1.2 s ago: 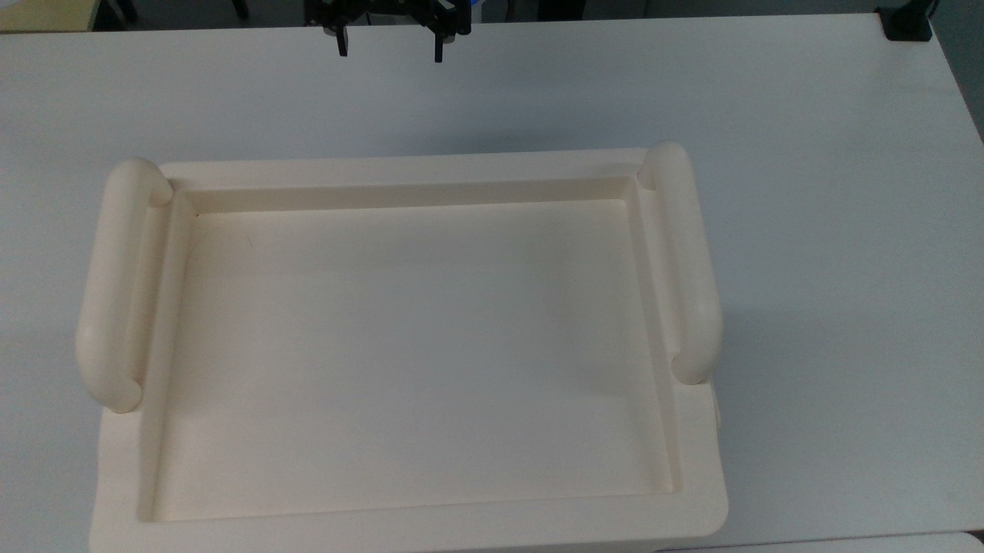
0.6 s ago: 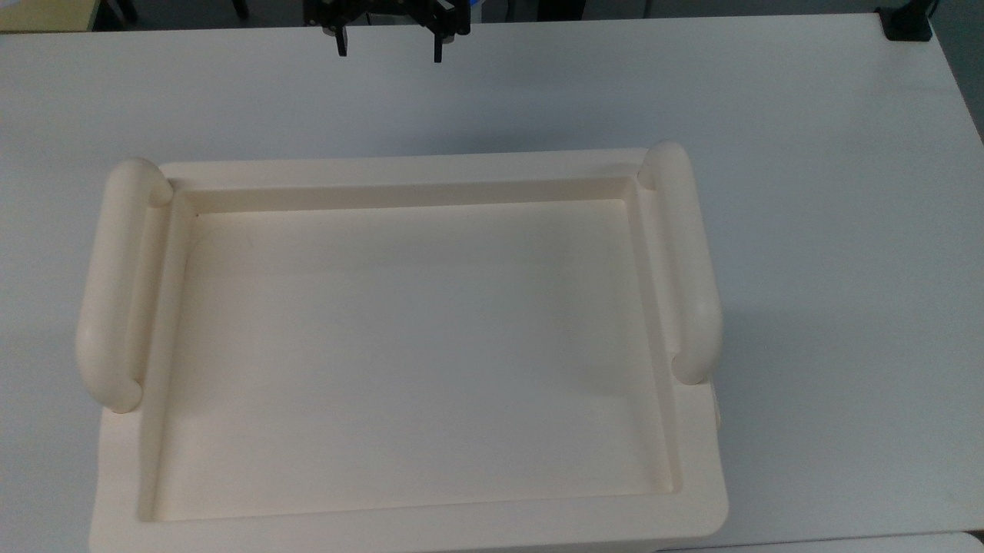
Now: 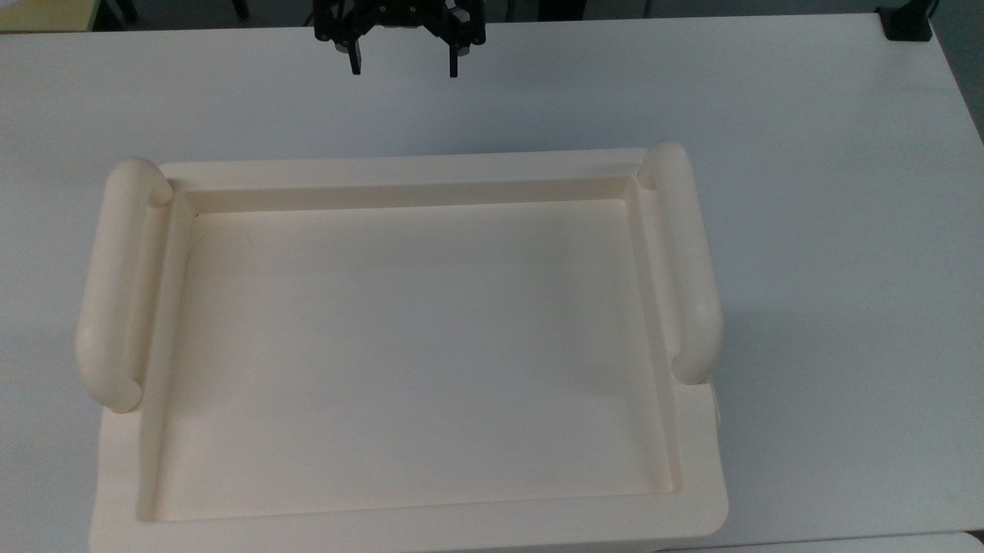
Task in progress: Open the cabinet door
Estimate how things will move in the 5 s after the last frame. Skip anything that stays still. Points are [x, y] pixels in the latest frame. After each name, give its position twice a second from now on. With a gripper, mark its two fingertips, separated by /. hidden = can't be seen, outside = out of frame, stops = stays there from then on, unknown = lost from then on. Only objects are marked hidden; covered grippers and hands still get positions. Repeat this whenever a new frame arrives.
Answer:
cream cabinet door: hidden hidden hidden hidden hidden hidden hidden hidden [399, 168] [374, 144] [354, 130]
gripper: [363, 70]/[452, 72] [434, 145]/[529, 137] [456, 174]/[559, 163] [495, 196]/[585, 188] [504, 221]/[576, 218] [540, 222]/[572, 221] [553, 217]/[569, 217] [532, 163]/[551, 164] [441, 90]/[511, 97] outside outside

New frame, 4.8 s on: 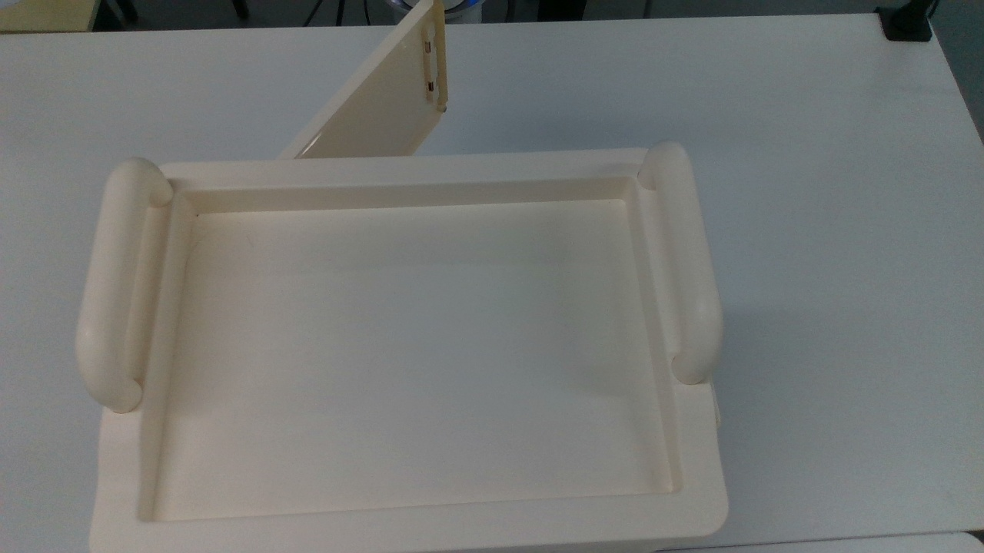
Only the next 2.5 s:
cream cabinet door: [361, 134] [340, 125] [278, 116] [218, 118] [253, 115] [261, 115]
gripper: outside [422, 36]/[525, 39] [327, 53]/[427, 63] [357, 83]/[445, 91] [366, 68]/[452, 75] [375, 67]/[461, 74]

